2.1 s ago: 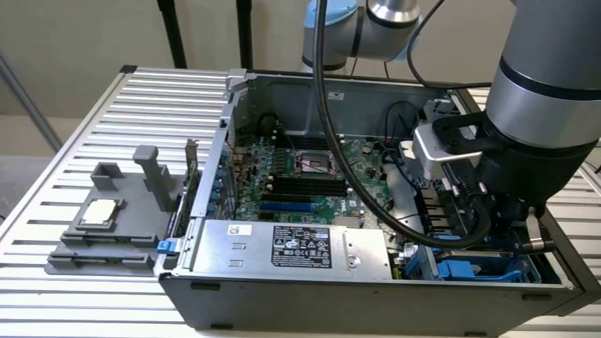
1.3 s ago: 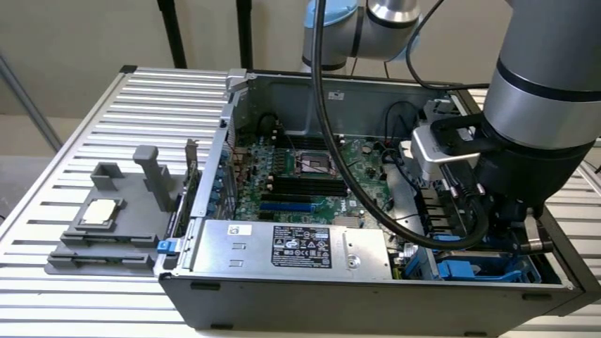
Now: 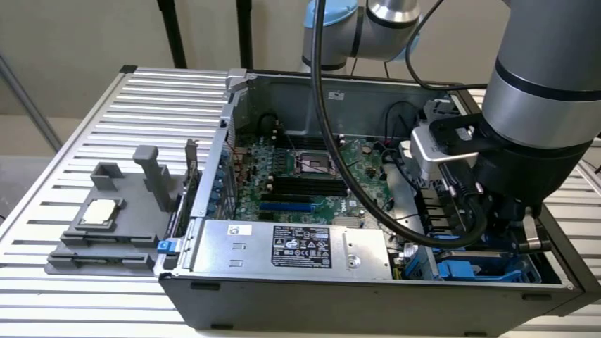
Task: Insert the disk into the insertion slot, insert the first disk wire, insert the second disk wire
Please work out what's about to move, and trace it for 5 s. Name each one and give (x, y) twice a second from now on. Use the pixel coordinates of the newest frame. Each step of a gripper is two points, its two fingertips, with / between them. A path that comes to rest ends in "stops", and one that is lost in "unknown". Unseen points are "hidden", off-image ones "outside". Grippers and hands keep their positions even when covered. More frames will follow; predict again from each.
gripper: (481, 235)/(483, 239) (481, 235)/(483, 239) (481, 235)/(483, 239) (482, 235)/(484, 240) (481, 235)/(484, 240) (481, 236)/(483, 241) (481, 236)/(483, 241) (480, 233)/(485, 243) (480, 230)/(486, 241) (471, 229)/(477, 240) (472, 226)/(477, 237)

